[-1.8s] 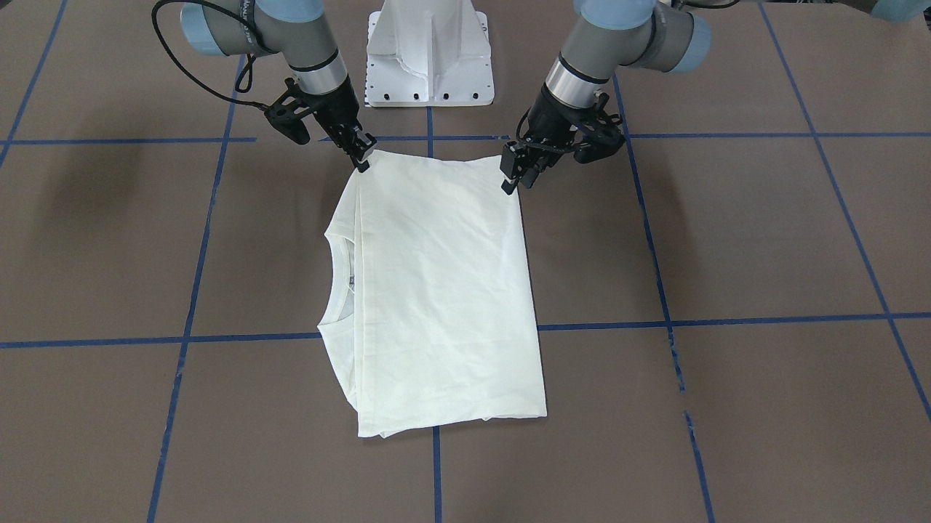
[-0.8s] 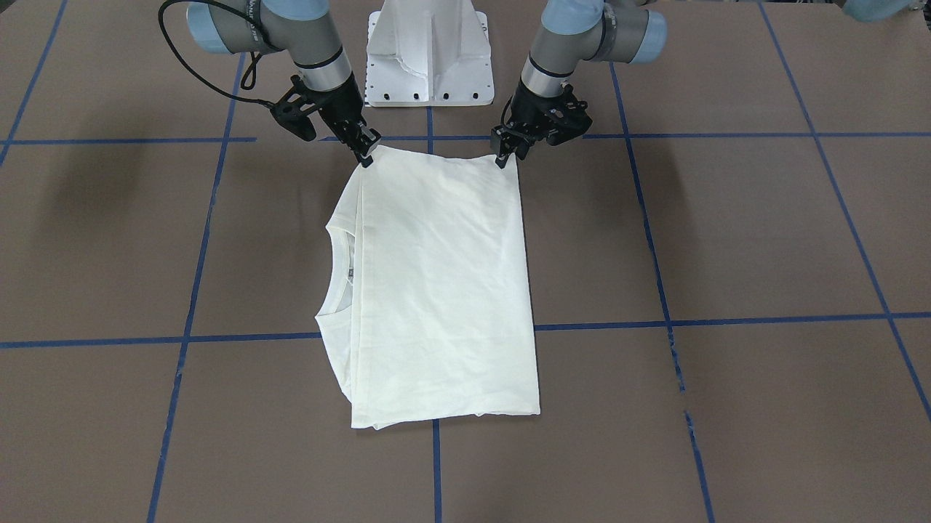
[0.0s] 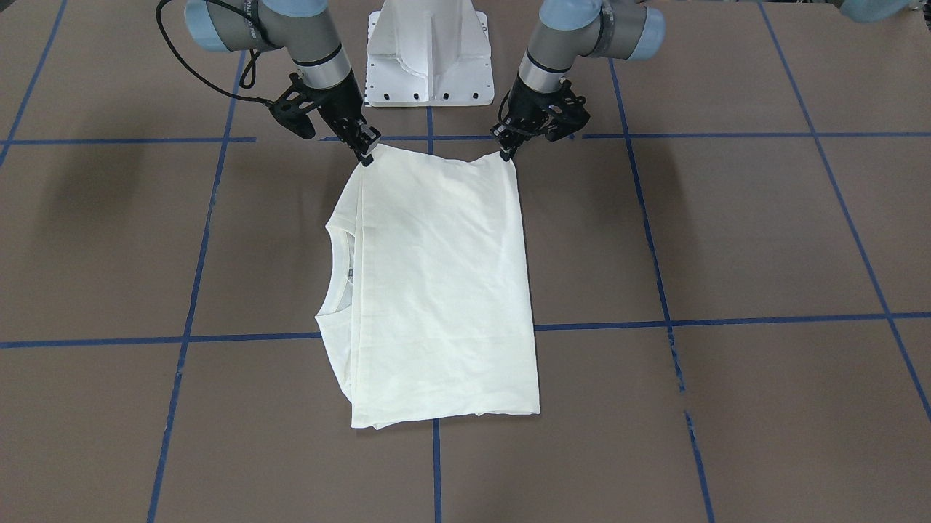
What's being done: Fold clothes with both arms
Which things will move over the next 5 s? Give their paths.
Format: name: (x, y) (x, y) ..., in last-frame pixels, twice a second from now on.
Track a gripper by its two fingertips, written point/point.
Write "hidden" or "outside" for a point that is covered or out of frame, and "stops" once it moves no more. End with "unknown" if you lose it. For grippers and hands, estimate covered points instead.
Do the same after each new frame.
white T-shirt: (435, 289) (431, 277) (427, 266) (426, 272) (428, 292) (430, 299) (432, 306) stops
robot's left gripper: (504, 159)/(503, 159) (482, 102)/(481, 103) (486, 124)/(485, 124) (493, 180)/(491, 181) (510, 241)/(509, 241) (518, 288)/(516, 288) (532, 321)/(531, 321) (548, 338)/(527, 342) (534, 298)/(514, 300) (497, 259)/(496, 259) (513, 280)/(513, 280)
robot's right gripper: (368, 164)/(366, 163) (354, 132)/(353, 131) (352, 150)/(350, 149) (354, 214)/(352, 213) (362, 282)/(360, 281) (366, 321)/(364, 320) (356, 341)/(354, 339) (358, 352)/(336, 334) (367, 342)/(331, 314) (346, 315)/(311, 290) (343, 313)/(308, 288)

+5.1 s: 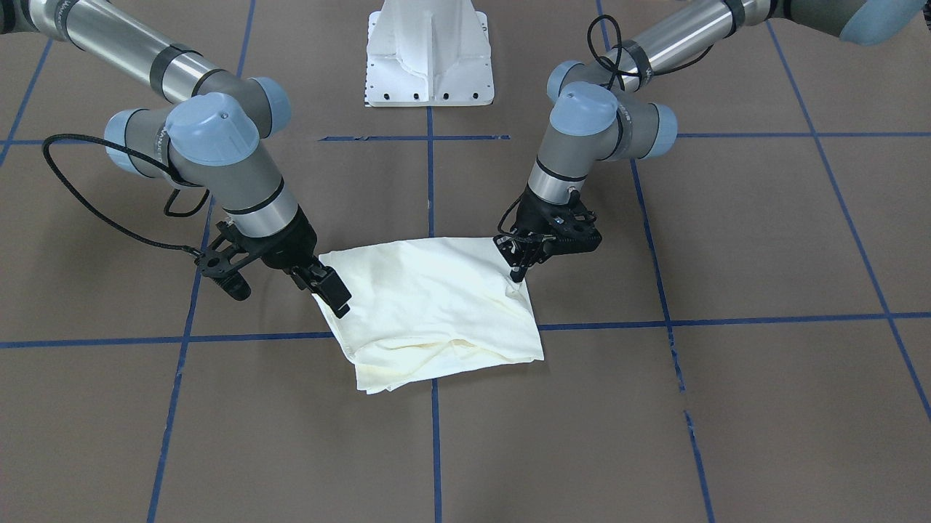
robot's left gripper: (515, 281)/(514, 281) (531, 271)/(531, 271) (567, 230)/(567, 230) (720, 248)/(719, 248) outside/(922, 280) outside outside outside outside outside outside
robot's right gripper: (342, 313)/(308, 288) (333, 307)/(299, 282) (254, 299)/(220, 275) (67, 276)/(21, 262) outside outside outside outside outside outside outside

